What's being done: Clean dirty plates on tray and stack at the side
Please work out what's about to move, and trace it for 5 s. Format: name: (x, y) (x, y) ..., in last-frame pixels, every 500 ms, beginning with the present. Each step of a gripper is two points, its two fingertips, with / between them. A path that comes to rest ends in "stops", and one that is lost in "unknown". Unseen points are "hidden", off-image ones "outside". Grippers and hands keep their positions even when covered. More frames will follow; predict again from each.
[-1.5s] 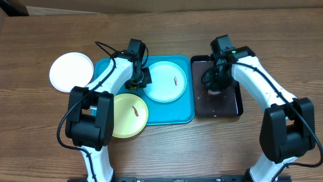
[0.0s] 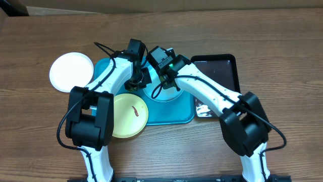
light blue plate: (164, 81) (164, 81) (163, 81) (162, 82) (160, 83) (161, 82) (161, 82) (161, 82) (162, 83) (162, 79) (163, 57)
green and pink sponge: (170, 84) (171, 85) (173, 86) (173, 87) (167, 89) (166, 89) (201, 82) (217, 85) stops
robot's left gripper: (142, 86)/(143, 86) (142, 87)/(142, 87) (142, 87)/(142, 87) (142, 87)/(142, 87) (140, 87)/(140, 87) (140, 87)/(140, 87) (136, 88)/(143, 86) (136, 89)/(143, 86) (138, 89)/(141, 88) (141, 87)/(141, 87) (139, 57)/(140, 57)
robot's right gripper: (177, 77)/(177, 77) (177, 78)/(178, 78) (180, 79)/(180, 79) (178, 81)/(178, 81) (163, 91)/(163, 91) (161, 88)/(161, 88) (206, 81)/(206, 81) (214, 86)/(219, 86) (210, 82)/(228, 81) (243, 66)/(266, 75) (248, 65)/(270, 75)

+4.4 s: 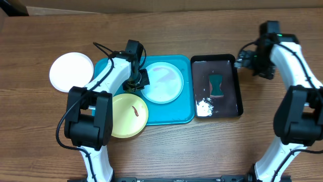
light blue plate: (162, 83) (163, 62) (179, 58) (197, 62) (209, 60) (219, 58) (216, 58) (193, 59) (134, 51) (99, 60) (64, 70)
robot's left gripper: (141, 88)/(141, 88) (137, 60)/(137, 60) (158, 54)/(158, 54) (179, 56)/(179, 56) (205, 53)/(205, 53) (207, 52)/(207, 52) (207, 52)/(207, 52) (180, 55)/(180, 55) (90, 56)/(90, 56) (42, 80)/(42, 80) (50, 86)/(50, 85)
robot's right gripper: (238, 67)/(260, 75) (248, 65)/(270, 75) stops

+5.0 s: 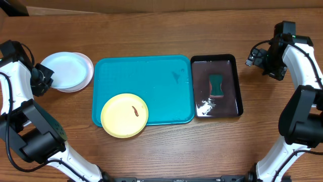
light blue plate: (64, 70) (69, 73) stops
yellow plate: (125, 116) (125, 116) (125, 116) (125, 116) (126, 115) (128, 114) (135, 111) (154, 94) (155, 85) (157, 87) (158, 88)
robot's left gripper: (50, 86)/(50, 85) (47, 96)/(61, 76) (66, 103)/(89, 88) (84, 122)/(104, 110) (96, 128)/(105, 122) (102, 128)/(106, 126) (114, 121)/(114, 121) (133, 101)/(133, 101) (137, 96)/(137, 96) (139, 97)/(139, 97) (137, 101)/(140, 98)

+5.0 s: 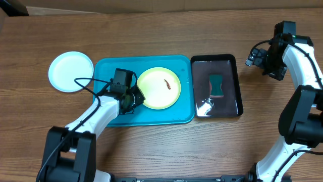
green and pink sponge: (216, 85) (216, 85) (216, 85) (217, 86) (215, 87) (215, 87) (216, 88) (218, 81) (219, 77) (219, 84) (218, 83)
robot's right gripper: (248, 65)/(269, 75) (237, 69)/(254, 78) (214, 75)/(232, 75) (212, 86)/(224, 85) (211, 88)/(216, 88) (213, 88)/(214, 88) (214, 88)/(214, 88) (220, 76)/(220, 76) (219, 79)/(219, 79) stops

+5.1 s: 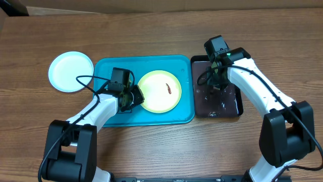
green and pink sponge: (218, 83) (218, 83) (218, 83) (218, 83) (218, 83) (218, 84) (218, 84) hidden hidden hidden (170, 85)
robot's right gripper: (220, 80)/(221, 80) (220, 80)/(221, 80) (220, 80)/(221, 80) (220, 80)/(220, 80) (220, 80)/(220, 80) (219, 81)/(219, 81) (220, 80)/(221, 80) (205, 60)/(206, 60) (201, 61)/(201, 61) (174, 69)/(174, 69) (176, 80)/(177, 80)

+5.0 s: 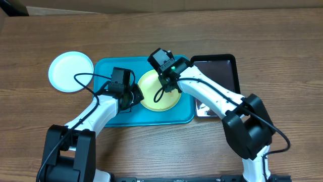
yellow plate: (159, 90) (159, 90) (159, 90) (159, 90) (159, 90) (159, 90) (159, 90) (159, 90) (159, 91) (160, 89) (162, 75)
green and pink sponge: (170, 85) (170, 87) (169, 88) (164, 89) (153, 84) (207, 69) (212, 75) (217, 80) (220, 83) stops
robot's left gripper: (138, 97)/(138, 97) (138, 97)/(138, 97) (138, 97)/(138, 97) (138, 97)/(138, 97) (138, 97)/(138, 97) (138, 97)/(138, 97) (137, 97)/(139, 97) (136, 98)/(140, 96) (137, 98)/(139, 97) (139, 100)/(139, 100) (140, 71)/(140, 71)
robot's right gripper: (176, 80)/(177, 80) (177, 84)/(177, 84) (173, 87)/(173, 87) (164, 92)/(164, 92) (155, 86)/(155, 86) (209, 70)/(209, 70) (215, 84)/(224, 83) (223, 67)/(239, 68) (240, 64)/(263, 71) stops

